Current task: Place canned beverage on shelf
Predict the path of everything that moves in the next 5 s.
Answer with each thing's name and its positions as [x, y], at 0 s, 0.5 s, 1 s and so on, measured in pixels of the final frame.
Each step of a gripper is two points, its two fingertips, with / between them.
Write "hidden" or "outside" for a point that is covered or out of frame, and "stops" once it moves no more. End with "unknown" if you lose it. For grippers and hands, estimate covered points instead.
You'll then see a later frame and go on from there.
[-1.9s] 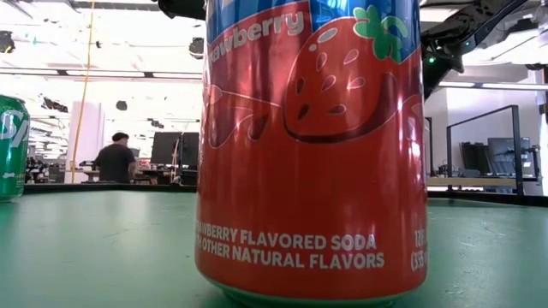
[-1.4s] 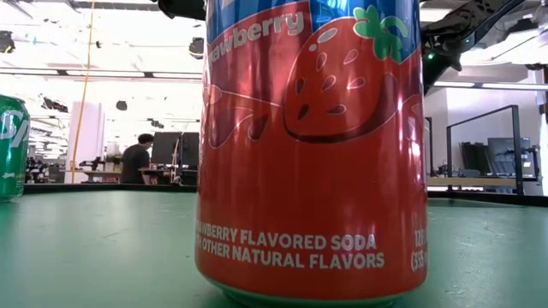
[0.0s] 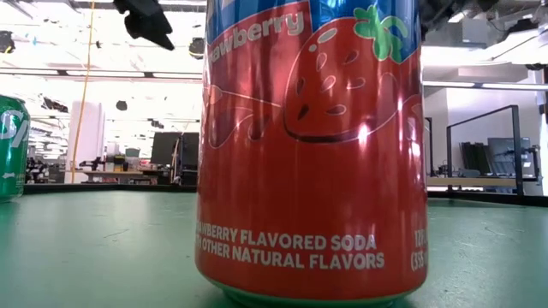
robot's left gripper: [174, 51]/[172, 34] [179, 55]/[165, 26] [263, 30]/[255, 16] [325, 37]/[322, 22] [329, 54]/[325, 45] [318, 82]/[316, 71] [320, 107]/[319, 101] [317, 114]/[320, 107] [312, 120]/[318, 108] [312, 120]/[315, 111] [309, 24]/[293, 5]
robot's right gripper: [352, 58]/[352, 59] [363, 17]/[363, 18] [379, 29]/[378, 30] [394, 37]/[392, 38] [404, 38]/[403, 39] [404, 37]/[403, 38] [404, 37]/[402, 38] [404, 37]/[402, 38] [404, 37]/[402, 38] [404, 37]/[403, 38] [367, 31]/[365, 32]

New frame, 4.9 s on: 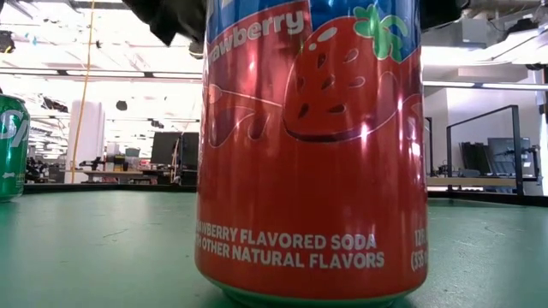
blue beverage can: hidden hidden [224, 2] hidden hidden hidden hidden hidden [420, 26] hidden hidden
robot's left gripper: [316, 57]/[304, 42] outside outside outside outside outside outside [279, 26]/outside [340, 34]/outside [356, 33]/[364, 2] [348, 42]/[362, 20]
robot's right gripper: [380, 36]/[378, 37] [305, 21]/[301, 24] outside/[243, 9] outside/[190, 7] outside/[198, 9] [273, 26]/[241, 58] [356, 17]/[327, 39] [417, 24]/[396, 40] [418, 21]/[396, 41] [379, 53]/[364, 70] [347, 77]/[339, 93]

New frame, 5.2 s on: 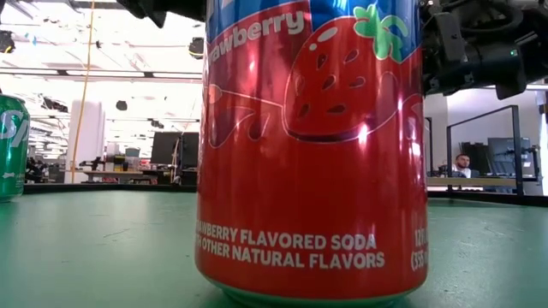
robot's left gripper: [331, 46]/[341, 27] [331, 52]/[351, 31] [346, 40]/[367, 14] [348, 34]/[362, 20] [334, 24]/[347, 11] [334, 39]/[346, 27] [347, 50]/[360, 38] [349, 49]/[361, 39] [347, 53]/[359, 44] [346, 54]/[359, 44] [323, 49]/[340, 37]
robot's right gripper: [345, 76]/[338, 92] [344, 68]/[337, 84] [331, 51]/[326, 68] [328, 53]/[323, 69] [343, 59]/[336, 77] [394, 5]/[376, 33] outside outside/[329, 13] outside/[327, 23] [345, 10]/[330, 28] [379, 16]/[366, 31]

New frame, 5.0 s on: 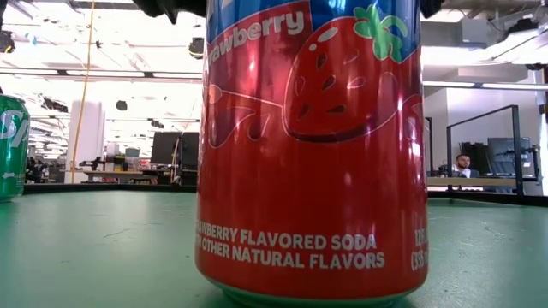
blue beverage can: hidden [416, 82] [412, 102] hidden hidden hidden hidden hidden hidden hidden hidden
robot's left gripper: [323, 49]/[340, 37] [235, 42]/[246, 35] [196, 27]/[201, 8] [195, 30]/[199, 11] [196, 28]/[198, 8] stops
robot's right gripper: [379, 16]/[366, 31] [414, 51]/[407, 61] [405, 76]/[402, 83] [393, 100]/[394, 105] [392, 120]/[394, 125] [388, 117]/[390, 121] [386, 125]/[389, 129] stops

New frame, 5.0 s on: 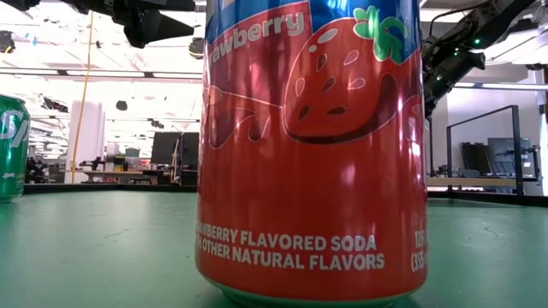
robot's right gripper: [387, 126]/[391, 131] [387, 124]/[392, 130] [388, 121]/[394, 126] [388, 126]/[395, 129] [390, 127]/[395, 129] [394, 129]/[396, 130] [396, 131]/[396, 130] [398, 127]/[398, 127] [393, 126]/[393, 128] [396, 129]/[395, 131] [391, 121]/[393, 124]

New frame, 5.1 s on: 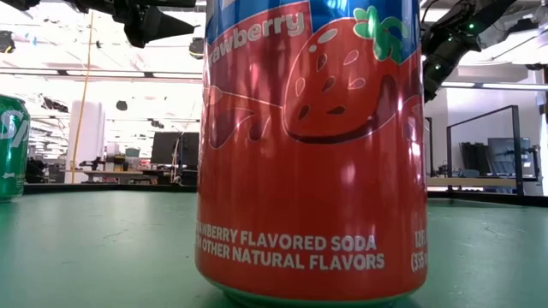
robot's left gripper: [196, 25]/[199, 3] [196, 25]/[199, 3] [188, 43]/[193, 22] [181, 42]/outside outside outside outside outside outside outside outside
robot's right gripper: [391, 121]/[392, 123] [382, 87]/[383, 89] [378, 25]/[365, 39] outside/[377, 11] outside outside outside outside outside outside outside

